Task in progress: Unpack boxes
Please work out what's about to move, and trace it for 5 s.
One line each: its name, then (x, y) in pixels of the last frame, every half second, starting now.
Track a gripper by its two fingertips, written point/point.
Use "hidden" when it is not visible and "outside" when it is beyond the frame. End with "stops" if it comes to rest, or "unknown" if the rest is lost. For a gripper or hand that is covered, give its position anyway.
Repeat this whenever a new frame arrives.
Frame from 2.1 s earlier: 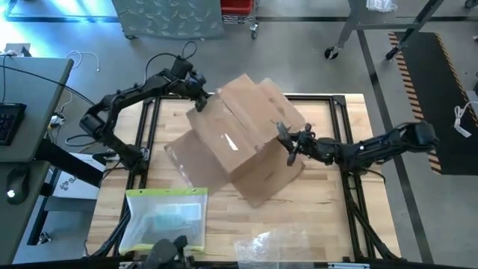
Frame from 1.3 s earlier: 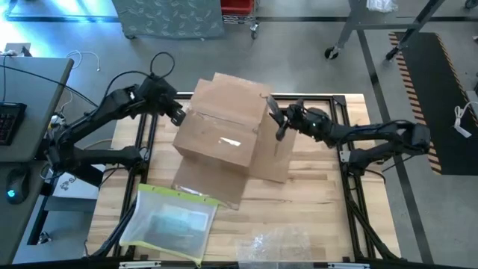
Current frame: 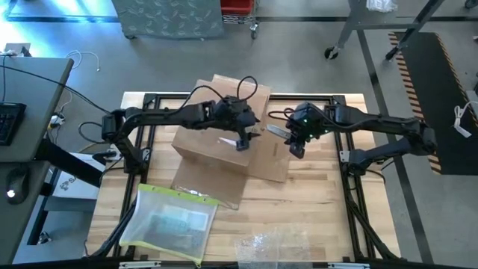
gray utility knife: (282, 133) (283, 133) (284, 131) (290, 127) (287, 126) (277, 128) stops
robot's left gripper: (260, 122)/(260, 134) (262, 123)/(264, 129) (265, 139)/(265, 139) (263, 167)/(261, 177) (251, 153)/(249, 168) (221, 155)/(220, 169) stops
robot's right gripper: (285, 143)/(286, 139) (283, 141)/(285, 137) (286, 141)/(287, 137) (292, 135)/(294, 131) (288, 139)/(290, 135) (282, 136)/(284, 132) (281, 134)/(282, 130) stops

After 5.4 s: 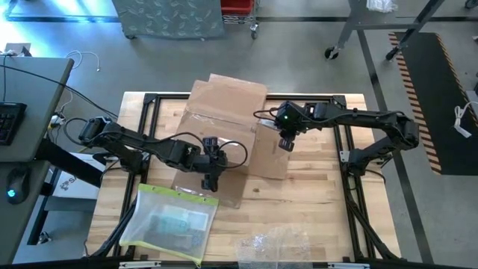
gray utility knife: (274, 126) (275, 127) (276, 128) (277, 128) (285, 127) (291, 135) (287, 135) (279, 129) stops
robot's left gripper: (223, 156)/(223, 169) (222, 150)/(223, 163) (220, 143)/(226, 154) (222, 148)/(229, 160) (234, 155)/(239, 170) (256, 118)/(255, 132) (258, 122)/(256, 135) (258, 127)/(255, 139) (256, 121)/(253, 135) (235, 147)/(233, 161) (233, 150)/(232, 163)
robot's right gripper: (279, 135)/(280, 131) (280, 144)/(281, 140) (282, 143)/(283, 139) (284, 135)/(285, 131) (290, 126)/(291, 121) (291, 145)/(292, 141) (292, 143)/(294, 140) (289, 137)/(291, 133) (289, 139)/(290, 135) (285, 139)/(286, 135) (285, 136)/(286, 132)

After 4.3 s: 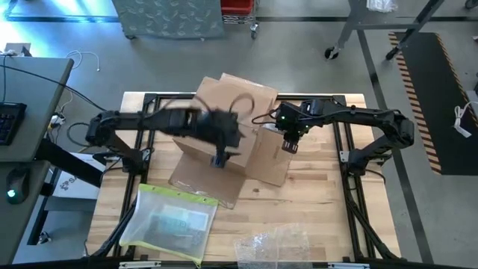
robot's left gripper: (245, 137)/(242, 152) (231, 149)/(230, 163) (233, 149)/(233, 163) (236, 150)/(236, 163) (239, 146)/(240, 159) (239, 145)/(241, 158) (239, 146)/(243, 159) (242, 150)/(245, 164) stops

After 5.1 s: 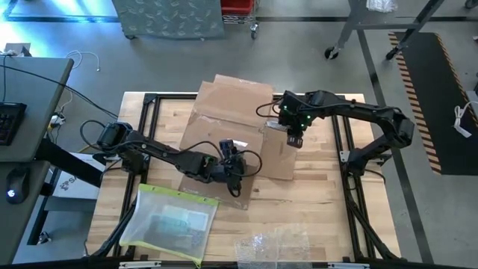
brown cardboard box: (233, 140) (233, 140) (233, 140) (234, 142) (235, 143) (233, 140) (232, 140) (234, 140) (235, 142) (247, 149) (247, 150)
gray utility knife: (282, 128) (282, 128) (282, 127) (282, 130) (283, 132) (281, 134) (282, 131) (283, 124) (285, 124) (301, 146) (313, 173)
robot's left gripper: (244, 150)/(246, 164) (244, 149)/(247, 162) (244, 150)/(246, 164) (244, 151)/(246, 164) (245, 148)/(249, 161) (244, 145)/(248, 157) (244, 152)/(247, 165) (245, 152)/(248, 165) (245, 151)/(248, 164) (244, 149)/(249, 164) (227, 140)/(233, 153)
robot's right gripper: (288, 138)/(288, 134) (288, 139)/(288, 135) (287, 137)/(288, 133) (288, 140)/(288, 136) (289, 145)/(290, 141) (287, 154)/(287, 150) (289, 133)/(289, 128) (289, 130)/(289, 126) (291, 129)/(291, 124) (303, 153)/(304, 150) (315, 179)/(319, 173)

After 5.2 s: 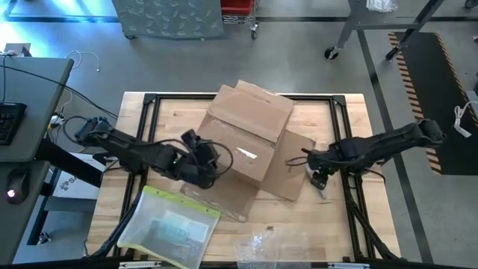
brown cardboard box: (247, 150) (247, 150) (246, 149) (245, 148) (246, 145) (246, 145) (246, 142) (249, 134) (243, 143) (243, 148) (241, 148)
clear bubble wrap: (273, 248) (261, 250) (258, 250) (255, 250) (254, 250) stops
robot's left gripper: (213, 139)/(220, 152) (231, 142)/(237, 153) (227, 146)/(233, 155) (226, 150)/(232, 160) (227, 148)/(233, 158) (227, 135)/(232, 146) (213, 170)/(219, 179) (216, 158)/(222, 165) (212, 164)/(216, 171) (224, 131)/(226, 140) (256, 130)/(254, 139)
robot's right gripper: (316, 180)/(320, 173) (268, 149)/(270, 138) (256, 122)/(259, 113) (268, 84)/(273, 76) (283, 69)/(289, 63) (265, 129)/(261, 121) (246, 132)/(247, 125) (238, 138)/(236, 131) (242, 135)/(241, 127) (252, 133)/(249, 125) (277, 150)/(274, 142)

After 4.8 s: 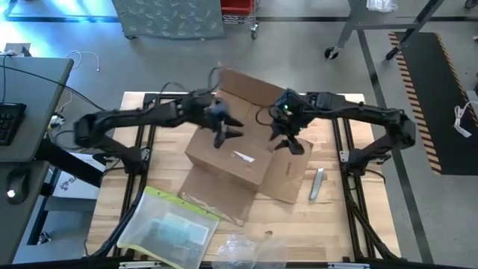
brown cardboard box: (242, 148) (240, 147) (240, 146) (238, 147) (236, 142) (235, 134) (237, 132) (240, 130) (243, 129) (248, 129) (254, 130)
robot's left gripper: (242, 126)/(242, 134) (262, 138)/(260, 146) (261, 152)/(258, 157) (260, 157)/(260, 157) (257, 148)/(257, 148) (236, 178)/(236, 178) (229, 209)/(227, 217) (240, 172)/(239, 184) (200, 100)/(204, 104) (197, 103)/(198, 104) (210, 107)/(210, 107)
robot's right gripper: (273, 149)/(269, 142) (274, 150)/(272, 142) (272, 150)/(270, 142) (269, 151)/(268, 143) (267, 147)/(266, 139) (268, 139)/(268, 131) (271, 134)/(271, 126) (277, 132)/(277, 123) (266, 135)/(266, 126) (246, 121)/(248, 114) (230, 107)/(233, 100)

